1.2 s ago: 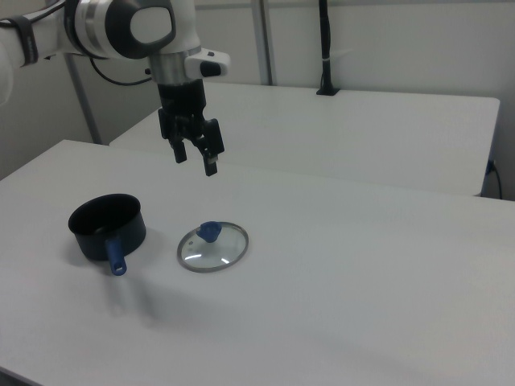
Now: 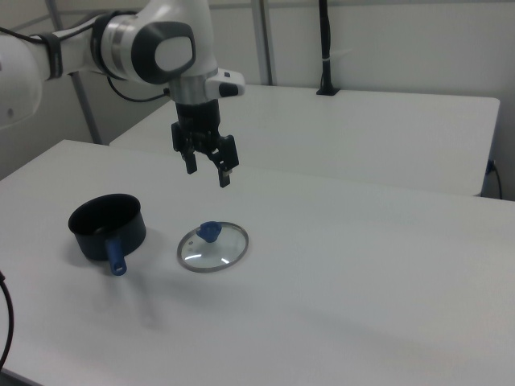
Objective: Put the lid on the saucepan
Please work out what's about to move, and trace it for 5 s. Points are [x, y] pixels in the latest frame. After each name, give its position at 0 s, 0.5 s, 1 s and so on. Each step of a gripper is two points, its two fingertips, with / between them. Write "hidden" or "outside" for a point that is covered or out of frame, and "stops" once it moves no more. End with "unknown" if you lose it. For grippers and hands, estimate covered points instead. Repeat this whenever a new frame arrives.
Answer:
glass lid with blue knob: [212, 245] [212, 245] [212, 245] [212, 245] [212, 246] [209, 247] [207, 248] [206, 229] [198, 206] [167, 200] [122, 200]
gripper: [225, 185]/[195, 173] [220, 196]/[190, 186] [217, 207]/[188, 199] [221, 224]/[191, 217] [222, 231]/[194, 227] [220, 233]/[198, 231] [219, 233]/[198, 232] [215, 218]/[192, 216] [213, 192]/[190, 189] [172, 183]/[150, 181] [128, 185]/[107, 184]

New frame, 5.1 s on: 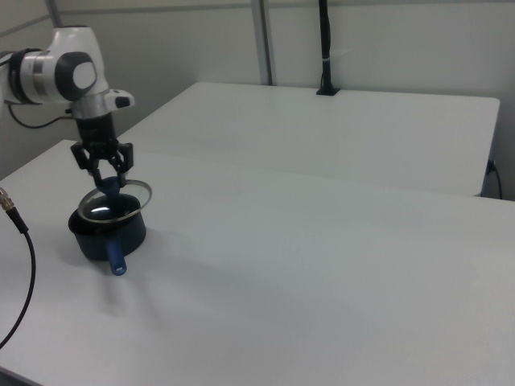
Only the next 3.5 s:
glass lid with blue knob: [114, 200] [110, 203] [105, 206] [102, 208] stops
gripper: [123, 186]/[101, 185] [112, 193]/[91, 192] [111, 194]/[90, 194] [110, 196]/[89, 196] [113, 197]/[89, 196] [124, 179]/[94, 176] [164, 158]/[134, 151] [198, 167]/[166, 157]

